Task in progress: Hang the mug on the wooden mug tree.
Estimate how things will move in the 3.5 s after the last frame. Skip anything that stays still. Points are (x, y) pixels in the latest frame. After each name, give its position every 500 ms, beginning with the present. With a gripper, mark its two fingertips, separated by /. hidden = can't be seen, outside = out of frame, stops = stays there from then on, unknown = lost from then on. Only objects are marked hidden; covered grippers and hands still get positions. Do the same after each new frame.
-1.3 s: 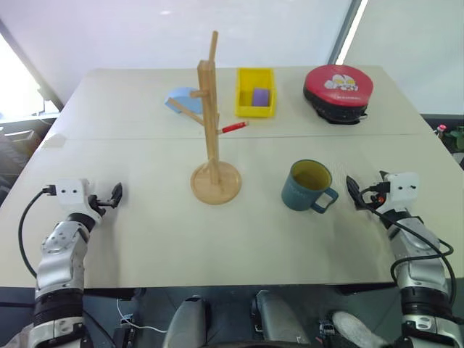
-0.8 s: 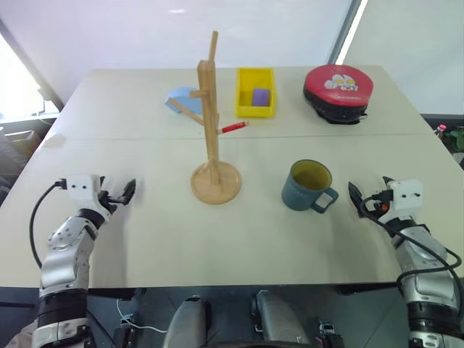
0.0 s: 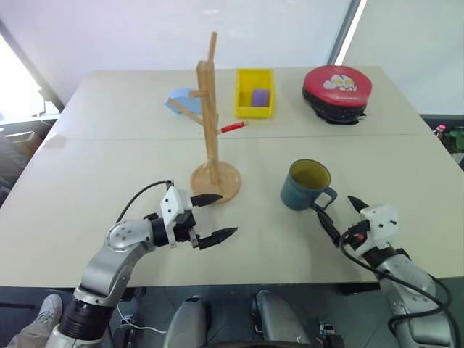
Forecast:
teal mug with yellow interior: (307, 186) (309, 187) (303, 195) (268, 176) (253, 154) (240, 145) (232, 151) (236, 156)
left gripper: (223, 196)/(238, 228) (230, 192)/(245, 225) (222, 185)/(238, 217) (188, 165)/(207, 193) (174, 154)/(195, 179) (169, 148)/(190, 172) (168, 143)/(189, 167) (167, 141)/(189, 165)
right gripper: (315, 206)/(347, 196) (320, 198)/(346, 191) (321, 192)/(329, 188) (284, 155)/(287, 149) (265, 131)/(268, 125) (250, 121)/(252, 115) (240, 127)/(246, 108) (244, 129)/(254, 102)

